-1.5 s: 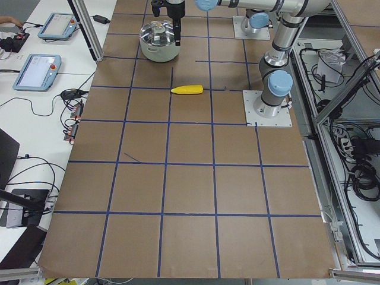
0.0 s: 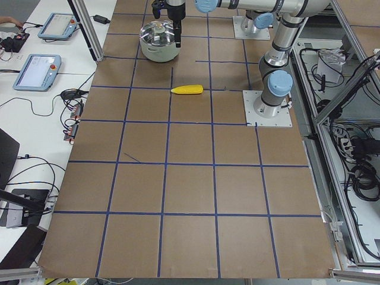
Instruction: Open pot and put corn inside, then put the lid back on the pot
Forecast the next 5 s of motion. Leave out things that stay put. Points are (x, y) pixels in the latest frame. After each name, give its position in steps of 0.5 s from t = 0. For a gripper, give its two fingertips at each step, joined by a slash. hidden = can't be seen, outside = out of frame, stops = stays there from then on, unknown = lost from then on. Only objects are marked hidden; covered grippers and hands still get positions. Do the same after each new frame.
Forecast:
robot's left gripper: (178, 48)/(178, 36) (178, 48)/(178, 36) (178, 48)/(178, 36) (178, 48)/(178, 36) (178, 48)/(178, 36) (178, 48)/(178, 36) (178, 48)/(178, 36) (178, 48)/(178, 36) (178, 48)/(178, 36) (178, 49)/(178, 37) (180, 64)/(182, 52)
robot's right gripper: (162, 2)/outside (157, 19)/(159, 10) (154, 26)/(157, 17) (154, 30)/(156, 21) (155, 32)/(158, 23) (157, 33)/(159, 24) (157, 33)/(159, 26) (158, 31)/(159, 26) (158, 28)/(159, 23) (157, 9)/(158, 4) outside

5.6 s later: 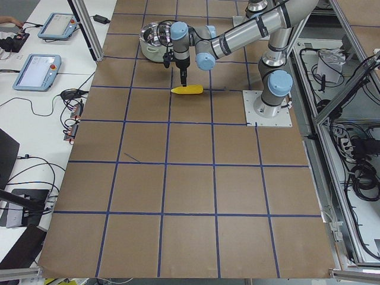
yellow corn cob: (188, 90) (188, 90) (188, 90) (178, 77) (165, 61) (161, 51) (158, 43) (155, 35) (155, 37) (156, 40) (157, 41)
robot's left gripper: (185, 86)/(185, 74) (189, 95)/(189, 84) (189, 96)/(189, 87) (183, 91)/(183, 87) (167, 68)/(167, 63) (154, 41)/(155, 38) (152, 37)/(153, 34) (155, 37)/(156, 34) (155, 39)/(156, 36) (153, 40)/(156, 31) (149, 35)/(152, 25)

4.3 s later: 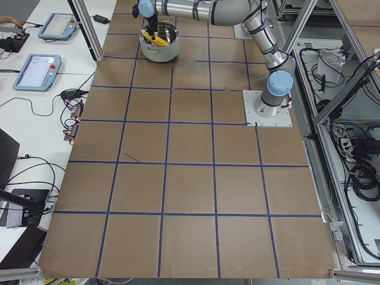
glass pot lid: hidden hidden hidden (170, 6) (166, 16) (161, 25) (158, 32) stops
robot's left gripper: (154, 40)/(156, 33) (152, 37)/(155, 27) (147, 36)/(150, 25) (157, 33)/(160, 21) (172, 39)/(174, 27) (174, 46)/(175, 34) (174, 50)/(175, 38) (173, 50)/(174, 38) (174, 50)/(175, 38) (176, 50)/(177, 38) (179, 50)/(179, 37)
robot's right gripper: outside outside outside (167, 5)/outside (161, 19)/(161, 14) (159, 27)/(159, 22) (158, 31)/(158, 26) stops

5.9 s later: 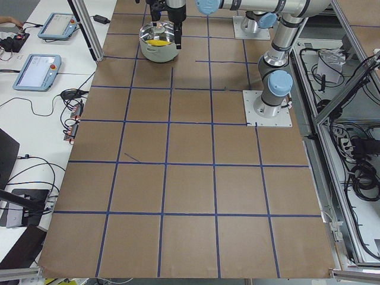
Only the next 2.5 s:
robot's right gripper: (155, 27)/(154, 18) outside outside outside stops

